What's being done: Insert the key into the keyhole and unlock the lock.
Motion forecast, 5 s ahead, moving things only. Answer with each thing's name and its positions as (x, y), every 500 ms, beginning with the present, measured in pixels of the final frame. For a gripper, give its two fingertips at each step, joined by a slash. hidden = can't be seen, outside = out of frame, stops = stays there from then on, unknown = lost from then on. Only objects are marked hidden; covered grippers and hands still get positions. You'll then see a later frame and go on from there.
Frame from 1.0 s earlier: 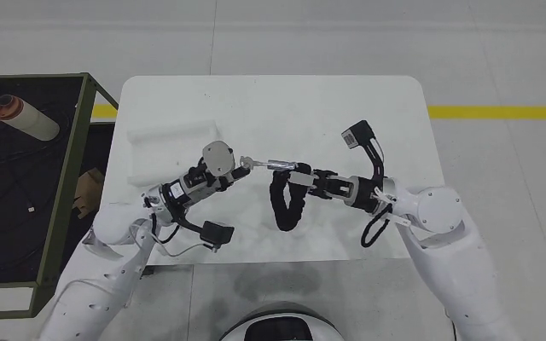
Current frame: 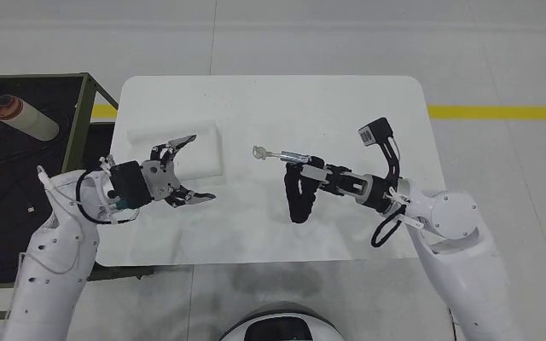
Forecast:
chain lock with black sleeve: (301, 182) (300, 188) (298, 191) (296, 194) (295, 200) (289, 206) (286, 206) (283, 207) (280, 208) (281, 207) (281, 203)
silver key: (264, 153) (263, 158) (263, 159) (262, 163) (259, 170) (253, 178) (249, 180) (247, 183) (244, 186) stops
robot's left gripper: (191, 131)/(214, 200) (205, 146)/(222, 213) (210, 137)/(221, 199) (215, 138)/(221, 186) (227, 164)/(190, 153) (247, 178)/(233, 170) (245, 177)/(243, 176) (247, 181)/(247, 181) (249, 185)/(249, 185) (255, 190)/(255, 190) (254, 189)/(254, 190)
robot's right gripper: (300, 171)/(299, 171) (297, 175)/(297, 175) (297, 176)/(297, 176) (295, 180)/(295, 180) (295, 186)/(295, 186) (287, 192)/(287, 192) (283, 193)/(283, 193) (280, 194)/(280, 194) (277, 196)/(277, 196) (279, 195)/(279, 195) (282, 188)/(282, 188)

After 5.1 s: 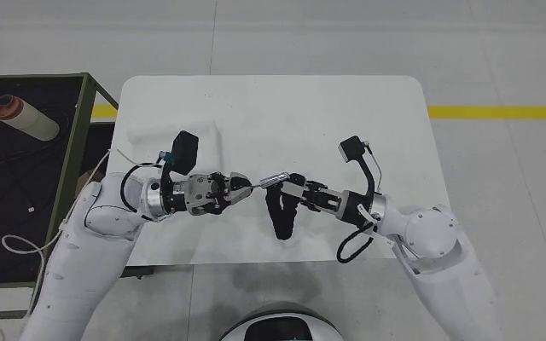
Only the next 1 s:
silver key: (247, 188) (247, 182) (255, 170)
robot's left gripper: (254, 188)/(254, 188) (257, 181)/(257, 182) (230, 153)/(245, 190)
robot's right gripper: (280, 187)/(281, 187) (277, 183)/(278, 184) (291, 161)/(292, 161)

